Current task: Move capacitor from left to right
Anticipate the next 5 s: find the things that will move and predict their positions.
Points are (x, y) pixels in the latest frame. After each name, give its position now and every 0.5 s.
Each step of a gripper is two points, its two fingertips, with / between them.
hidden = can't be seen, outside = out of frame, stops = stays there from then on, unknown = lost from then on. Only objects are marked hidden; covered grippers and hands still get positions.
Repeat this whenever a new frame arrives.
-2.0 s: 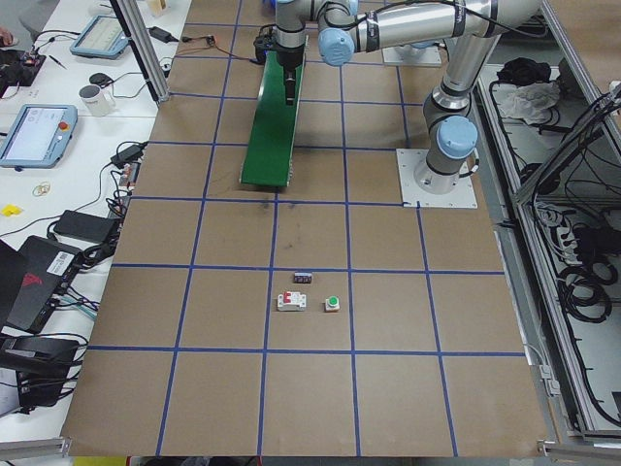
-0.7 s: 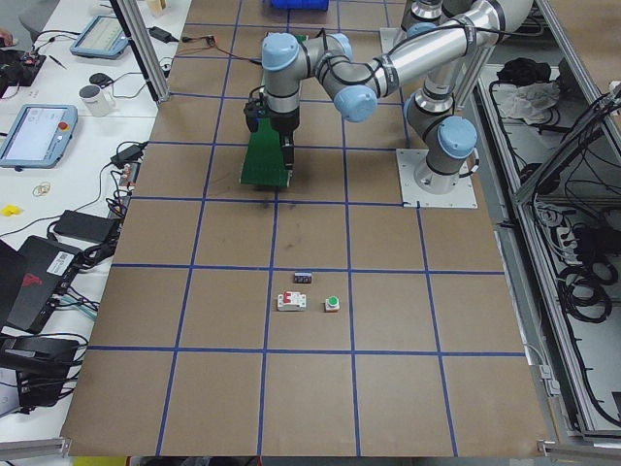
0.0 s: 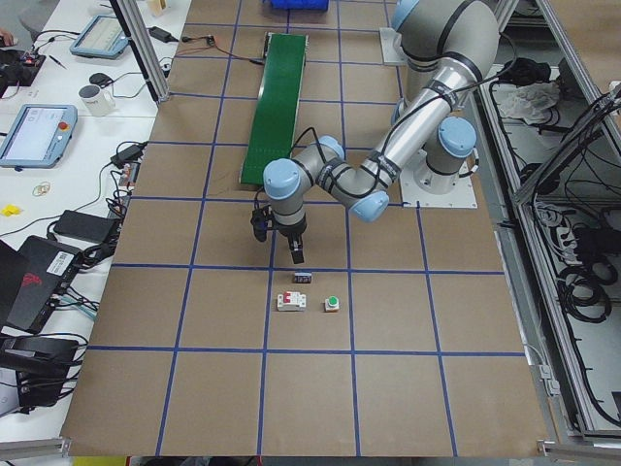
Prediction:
small dark capacitor: (303, 278) (303, 278) (303, 278) (303, 278) (302, 276) (286, 230) (269, 184) (263, 162) (264, 160) (264, 157) (266, 151)
robot's left gripper: (303, 268)/(299, 242) (308, 279)/(303, 254) (310, 279)/(307, 262) (313, 282)/(310, 266) (313, 280)/(311, 271) (305, 268)/(304, 258) (277, 203)/(278, 194) (267, 170)/(270, 162) (269, 173)/(270, 165) (272, 172)/(273, 160) (281, 150)/(284, 130)

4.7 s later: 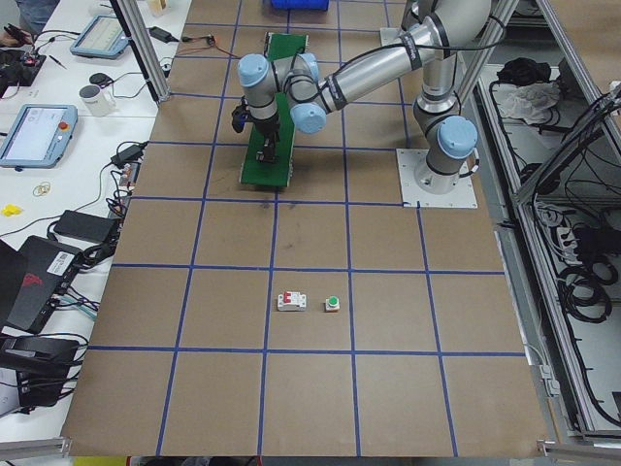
small dark capacitor: (265, 156) (267, 147) (268, 137) (270, 128) (272, 120) (273, 111) (274, 103) (276, 94) hidden hidden hidden
robot's left gripper: (273, 166)/(276, 148) (288, 139)/(291, 119) (295, 134)/(296, 114) stops
robot's right gripper: outside outside outside outside (285, 19)/(286, 7) (285, 32)/(286, 19) (285, 35)/(286, 23) (285, 39)/(286, 27) (287, 44)/(289, 33) stops

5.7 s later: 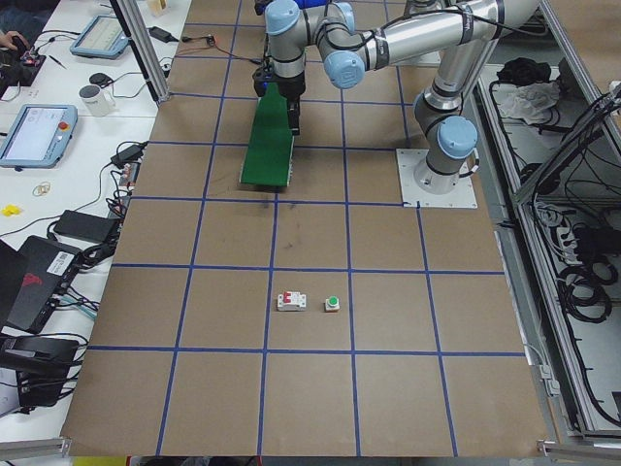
robot's right gripper: (283, 51)/(286, 40) (282, 54)/(285, 44) (287, 54)/(288, 46) (283, 29)/(284, 24) outside outside outside outside outside outside outside

